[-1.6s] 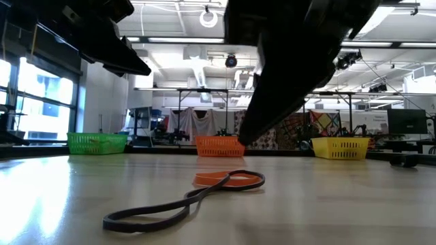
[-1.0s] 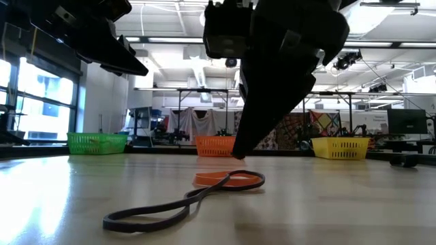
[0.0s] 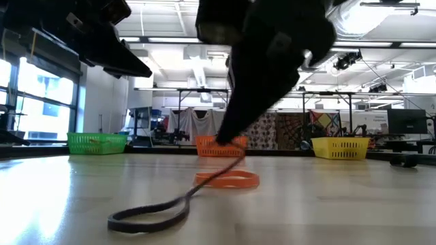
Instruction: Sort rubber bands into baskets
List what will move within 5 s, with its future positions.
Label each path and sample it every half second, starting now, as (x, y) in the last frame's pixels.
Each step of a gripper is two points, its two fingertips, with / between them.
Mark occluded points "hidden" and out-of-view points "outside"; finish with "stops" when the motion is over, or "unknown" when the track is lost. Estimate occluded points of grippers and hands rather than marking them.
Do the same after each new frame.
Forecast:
long black rubber band: (177, 189) (190, 160) (204, 131) (222, 118) hidden hidden hidden hidden hidden hidden hidden
orange rubber band: (227, 180) (224, 179) (222, 178) (220, 178) (220, 178) (220, 178) (220, 178) (220, 178) (220, 178) (220, 178) (218, 169)
robot's left gripper: (150, 73)/(148, 71) (149, 67)/(148, 66) (149, 64)/(149, 64) (150, 66)/(150, 65) (156, 70)/(156, 70) (158, 72)/(158, 72) (165, 63)/(165, 63) (190, 82)/(190, 82) (190, 152)/(189, 152) (199, 163)/(186, 167) (195, 176)/(193, 177)
robot's right gripper: (222, 145)/(222, 145) (213, 83)/(213, 83) (209, 88)/(209, 88) (222, 95)/(222, 95) (228, 116)/(228, 116) (233, 114)/(238, 113) (250, 105)/(250, 105) (267, 88)/(267, 88) (268, 77)/(268, 77) (269, 73)/(269, 73) (269, 73)/(269, 73)

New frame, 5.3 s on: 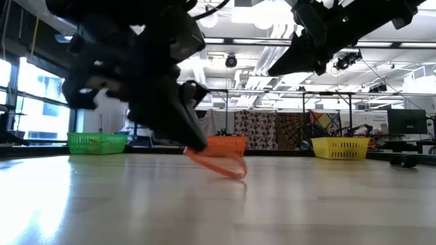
orange rubber band: (216, 163) (181, 105) (121, 116) (99, 118) (108, 133) hidden hidden hidden hidden hidden hidden
small wide black band: (404, 161) (404, 161) (404, 161) (404, 161) (404, 161) (404, 161) (404, 161) (404, 161) (404, 161) (392, 150) (362, 122)
robot's left gripper: (203, 149)/(203, 149) (184, 95)/(184, 95) (125, 106)/(125, 106) (103, 112)/(103, 112) (106, 126)/(109, 127) (119, 117)/(125, 119) (154, 86)/(158, 83) (163, 74)/(164, 68) stops
robot's right gripper: (270, 73)/(270, 73) (270, 74)/(270, 74) (270, 74)/(270, 74) (270, 74)/(270, 74) (270, 75)/(270, 75) (278, 86)/(278, 86) (306, 115)/(306, 115) (356, 139)/(363, 139) (387, 144)/(400, 142) (402, 164)/(412, 162) (368, 136)/(369, 136)

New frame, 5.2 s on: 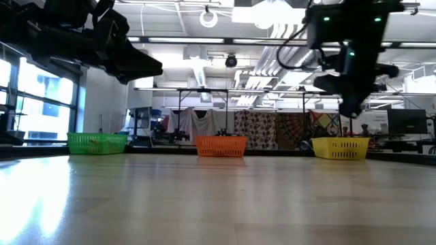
small wide black band: (350, 111) (335, 118) hidden hidden hidden hidden hidden hidden hidden hidden hidden
robot's left gripper: (162, 71)/(162, 66) (163, 69)/(162, 64) (163, 68)/(162, 63) (163, 68)/(162, 63) (164, 62)/(164, 59) (164, 55)/(164, 55) (160, 48)/(160, 48) (148, 43)/(148, 43) (128, 45)/(128, 45) (119, 61)/(119, 61) (117, 65)/(117, 65)
robot's right gripper: (351, 117)/(351, 117) (332, 122)/(332, 122) (331, 140)/(331, 140) (330, 144)/(337, 143) (302, 130)/(304, 130) (272, 117)/(272, 117) (294, 84)/(294, 84) (325, 71)/(325, 71) (339, 68)/(339, 68) (336, 71)/(336, 71) (335, 72)/(335, 72)

